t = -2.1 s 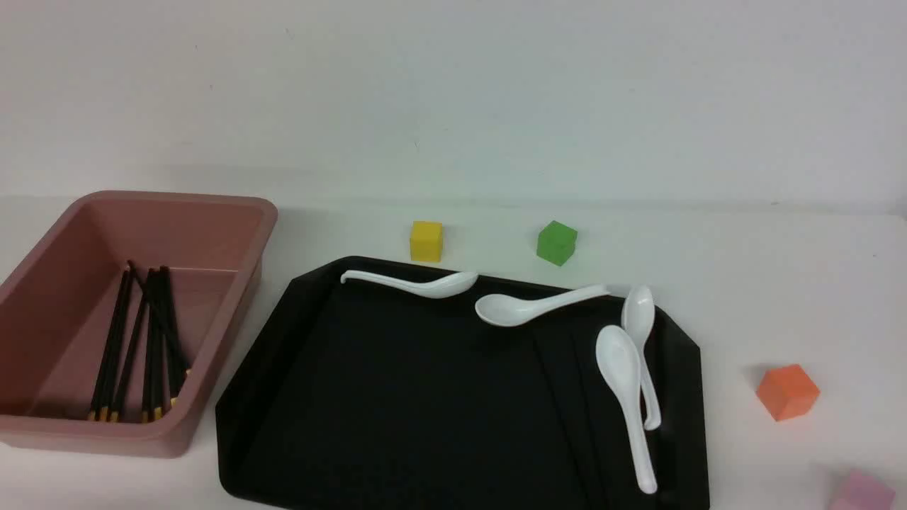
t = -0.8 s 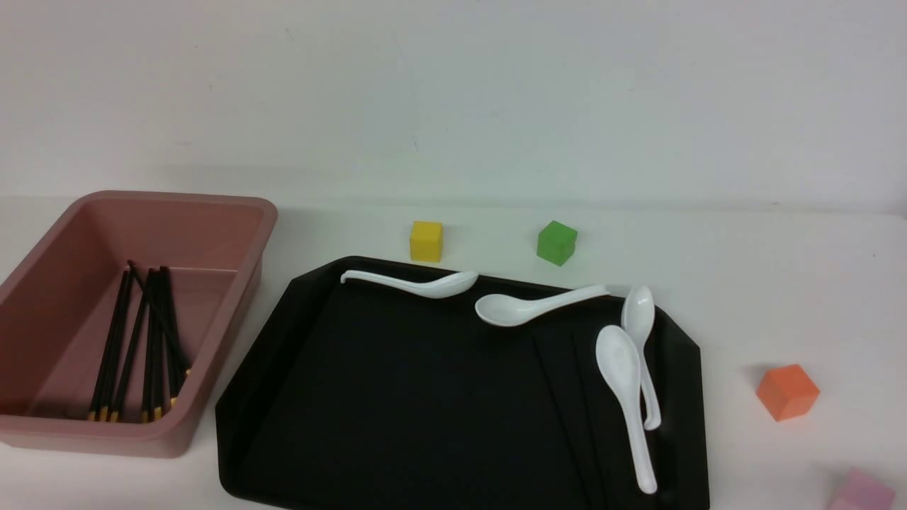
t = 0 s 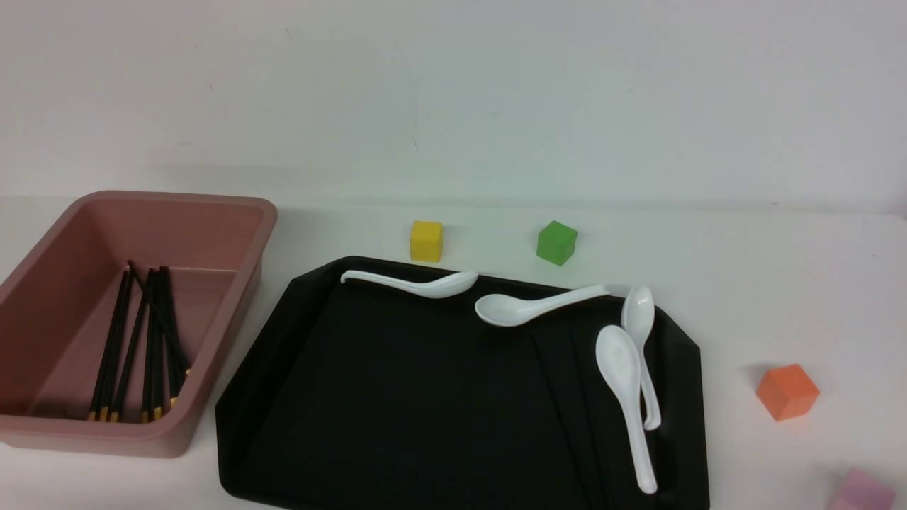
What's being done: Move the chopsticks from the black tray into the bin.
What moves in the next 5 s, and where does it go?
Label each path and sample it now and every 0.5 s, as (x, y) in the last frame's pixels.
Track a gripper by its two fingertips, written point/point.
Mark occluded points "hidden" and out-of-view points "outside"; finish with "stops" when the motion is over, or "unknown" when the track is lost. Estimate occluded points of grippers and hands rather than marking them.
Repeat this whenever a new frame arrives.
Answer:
black chopstick: (560, 421) (560, 421) (560, 421) (560, 421) (560, 421) (560, 421) (560, 421) (561, 421) (568, 420) (586, 419) (588, 419)
robot's right gripper: outside outside outside outside (665, 470)/(669, 469) (574, 461)/(625, 449) (551, 459)/(604, 448) (563, 458)/(616, 447) (565, 460)/(595, 455) (599, 446)/(600, 446) (526, 348)/(527, 348)

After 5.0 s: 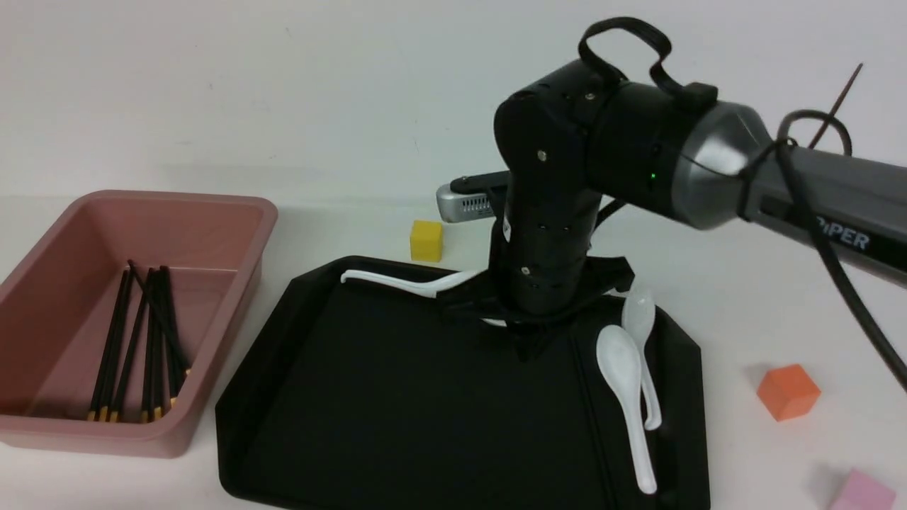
black chopstick: (588, 419) (588, 419) (588, 419) (588, 419) (588, 419) (592, 417) (357, 263) (89, 194) (130, 347) stops
black chopstick: (594, 418) (594, 418) (594, 418) (594, 418) (594, 418) (598, 415) (362, 261) (95, 193) (143, 340) (152, 336) (152, 336)
robot's right gripper: (526, 348)/(527, 348) (582, 437)/(583, 437) (590, 425)/(594, 423) (587, 443)/(619, 431) (592, 443)/(604, 439) (584, 413)/(597, 409) (299, 199)/(312, 201) (89, 208)/(104, 207) (95, 236)/(123, 230) (314, 138)/(314, 138) outside

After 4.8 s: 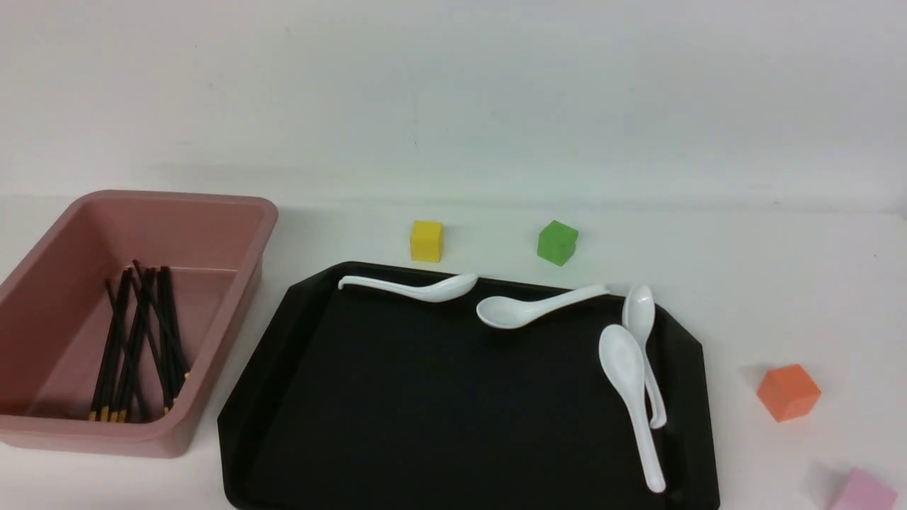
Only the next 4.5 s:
robot's right gripper: outside outside (819, 383)/(821, 381) (817, 395)/(821, 391) (857, 391)/(863, 387) outside outside outside stops

